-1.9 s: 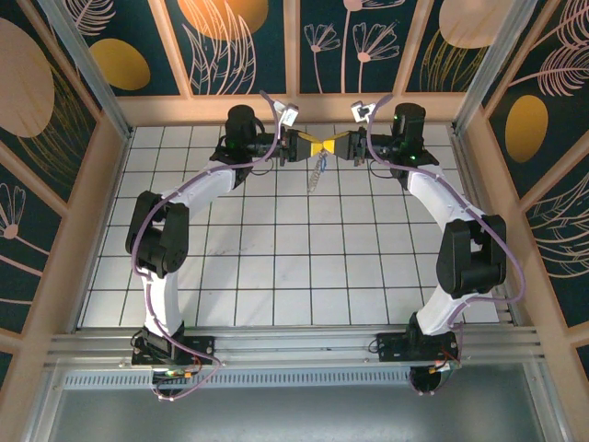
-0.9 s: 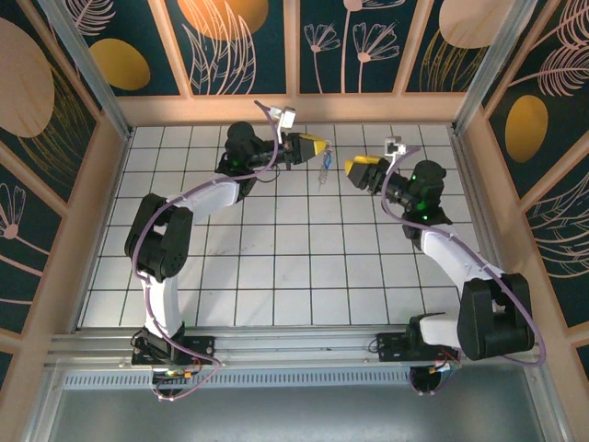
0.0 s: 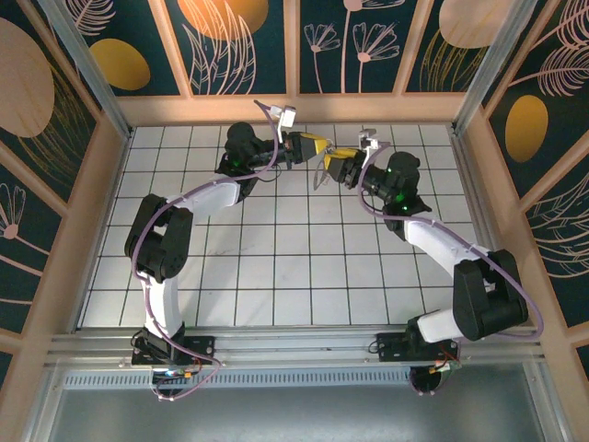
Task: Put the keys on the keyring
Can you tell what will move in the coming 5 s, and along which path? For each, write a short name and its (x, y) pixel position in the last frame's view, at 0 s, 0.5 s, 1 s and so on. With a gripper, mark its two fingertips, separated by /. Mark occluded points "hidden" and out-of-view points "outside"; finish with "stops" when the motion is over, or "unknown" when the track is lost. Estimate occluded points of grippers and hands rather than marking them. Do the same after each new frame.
metal keyring holder with rings: (322, 168) (318, 169) (312, 164) (316, 162) (311, 159) (314, 164) (317, 169) (319, 170) (324, 169) stops
robot's left gripper: (326, 142)/(326, 142) (326, 142)/(326, 142) (327, 141)/(327, 141) (327, 141)/(327, 141) (326, 139)/(326, 139) (328, 139)/(328, 139) (327, 140)/(327, 140) (327, 140)/(327, 140) (327, 139)/(327, 139) (312, 128)/(314, 132) (315, 136)/(317, 142)
robot's right gripper: (326, 156)/(334, 153) (325, 159)/(325, 159) (319, 159)/(319, 159) (323, 158)/(323, 158) (316, 157)/(317, 156) (346, 161)/(354, 156) (342, 144)/(347, 142) (334, 142)/(337, 140) (332, 139)/(332, 139) (343, 133)/(343, 133) (338, 144)/(338, 144)

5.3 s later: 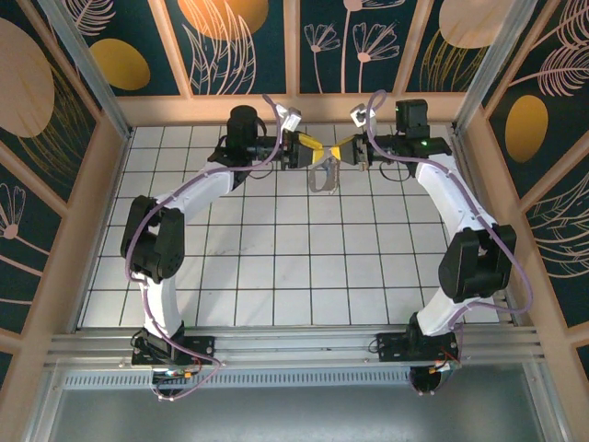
key with blue tag: (331, 168) (329, 169) (328, 169) (328, 169) (327, 169) (333, 172) (337, 167) (335, 161) (334, 159) (333, 156) (330, 155)
robot's left gripper: (321, 147)/(323, 153) (327, 151)/(328, 157) (327, 154)/(327, 156) (327, 154)/(327, 154) (328, 155)/(328, 155) (329, 155)/(329, 155) (333, 150)/(333, 150) (332, 144)/(332, 144) stops
robot's right gripper: (333, 150)/(333, 150) (330, 153)/(330, 153) (329, 154)/(329, 154) (329, 152)/(329, 152) (329, 151)/(329, 151) (331, 153)/(335, 149) (355, 160)/(363, 156) (340, 171)/(350, 166) (332, 163)/(341, 158) (332, 161)/(332, 160) (324, 161)/(324, 161)

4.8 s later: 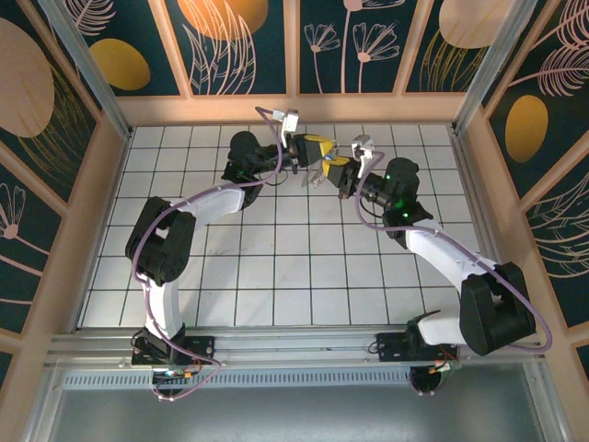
metal keyring holder with rings: (318, 170) (319, 166) (329, 168) (332, 171) (330, 173) (328, 169) (336, 164) (328, 173) (331, 173) (332, 175) (329, 179)
key with blue tag: (330, 155) (330, 155) (337, 159) (338, 160) (335, 161) (333, 160) (343, 154) (338, 159) (336, 166) (336, 169) (333, 170)
robot's right gripper: (325, 162)/(325, 162) (323, 163)/(327, 160) (349, 164)/(358, 159) (343, 142)/(350, 139) (339, 141)/(343, 139) (337, 140)/(337, 140) (345, 137)/(345, 137) (342, 139)/(342, 139) (336, 148)/(336, 148) stops

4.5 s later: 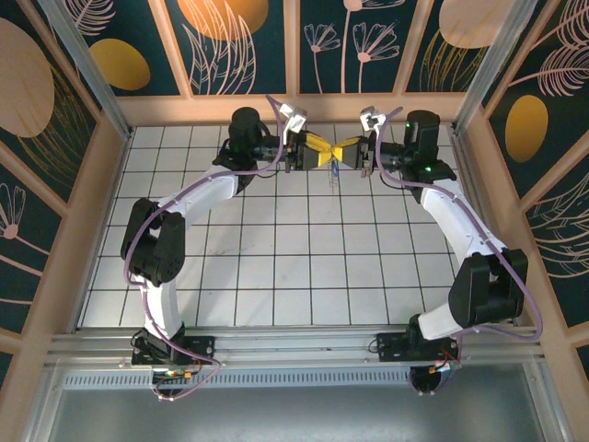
robot's left gripper: (330, 148)/(330, 155) (331, 150)/(331, 153) (330, 152)/(330, 152) (330, 151)/(330, 151) (331, 149)/(331, 149) (333, 155)/(333, 155) (330, 153)/(330, 153) (329, 145)/(329, 145) stops
robot's right gripper: (334, 150)/(334, 150) (333, 150)/(333, 150) (333, 150)/(333, 150) (333, 149)/(333, 149) (332, 148)/(334, 146) (344, 137)/(351, 130) (360, 142)/(371, 139) (362, 169)/(373, 167) (344, 182)/(355, 179) (338, 181)/(349, 177) (337, 177)/(348, 173)

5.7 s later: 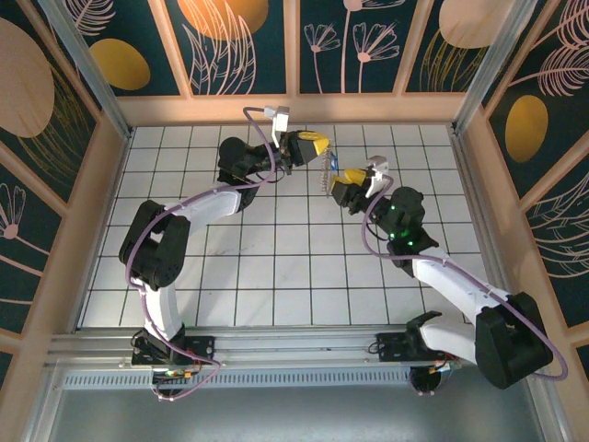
key with blue tag: (333, 160) (332, 157) (332, 157) (332, 160) (333, 158) (337, 152) (339, 150) stops
robot's right gripper: (334, 177)/(345, 172) (331, 164)/(343, 158) (331, 161)/(336, 157) (330, 163)/(330, 163) (337, 161)/(337, 161) (342, 159)/(342, 158) (338, 152)/(338, 152) (342, 152)/(342, 152) (343, 153)/(343, 153) (337, 155)/(337, 155) (345, 153)/(345, 153)

